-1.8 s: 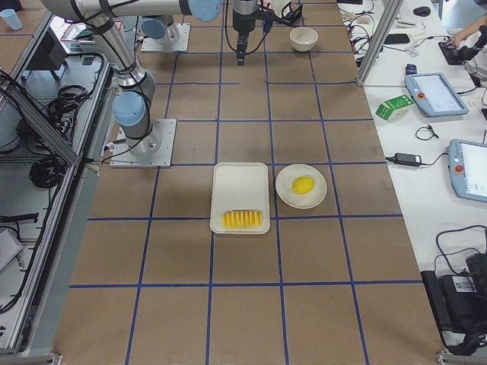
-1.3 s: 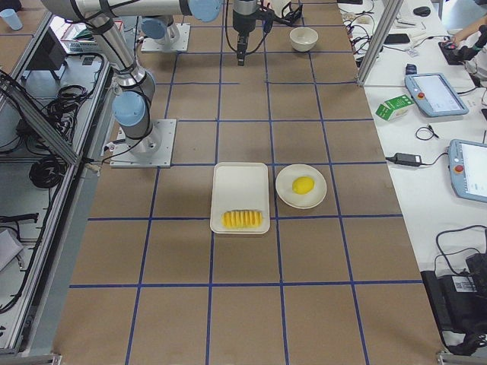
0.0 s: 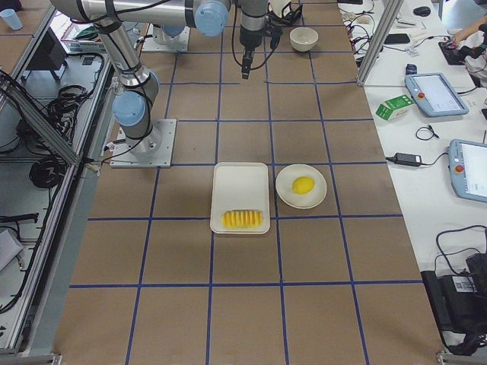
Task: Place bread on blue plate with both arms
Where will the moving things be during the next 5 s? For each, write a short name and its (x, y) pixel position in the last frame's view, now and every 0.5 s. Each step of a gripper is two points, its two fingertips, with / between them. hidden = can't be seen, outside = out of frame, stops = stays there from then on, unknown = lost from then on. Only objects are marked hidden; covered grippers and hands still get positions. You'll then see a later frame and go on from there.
ridged yellow bread: (243, 219) (243, 219) (243, 219) (243, 219) (243, 219) (243, 219) (243, 219) (243, 219) (242, 218) (242, 210) (248, 181)
robot's left gripper: outside outside outside outside outside outside outside outside outside outside (269, 5)/(269, 5)
robot's right gripper: (249, 63)/(245, 79) (256, 93)/(254, 112) (254, 132)/(253, 153) (251, 170)/(249, 192) (247, 194)/(246, 215) (248, 203)/(248, 224) (247, 205)/(248, 226) (246, 206)/(247, 226) (243, 211)/(244, 226) (243, 215)/(244, 220) (248, 192)/(248, 195)

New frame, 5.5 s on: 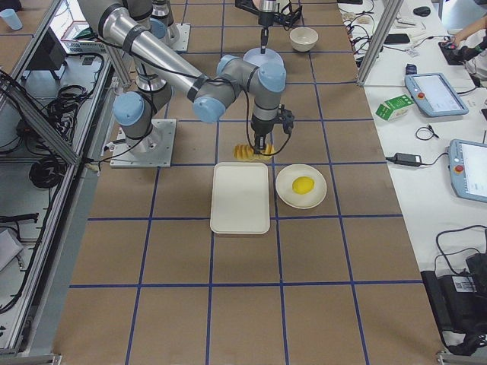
ridged yellow bread: (253, 151) (258, 124) (262, 100) (264, 87) (265, 74) (261, 75) (261, 79) stops
blue plate: (263, 62) (262, 74) (262, 81) stops
robot's left gripper: (264, 51)/(264, 51) (261, 64)/(261, 64) (267, 62)/(267, 63) (275, 30)/(276, 36) outside/(268, 5) outside stops
robot's right gripper: (257, 152)/(257, 154) (263, 118)/(264, 120) (265, 95)/(265, 97) (268, 80)/(268, 82) (267, 73)/(267, 75) (263, 75)/(263, 76) (262, 77)/(262, 79) (262, 71)/(262, 81) (272, 62)/(271, 76) (269, 59)/(266, 74) (257, 51)/(254, 66)

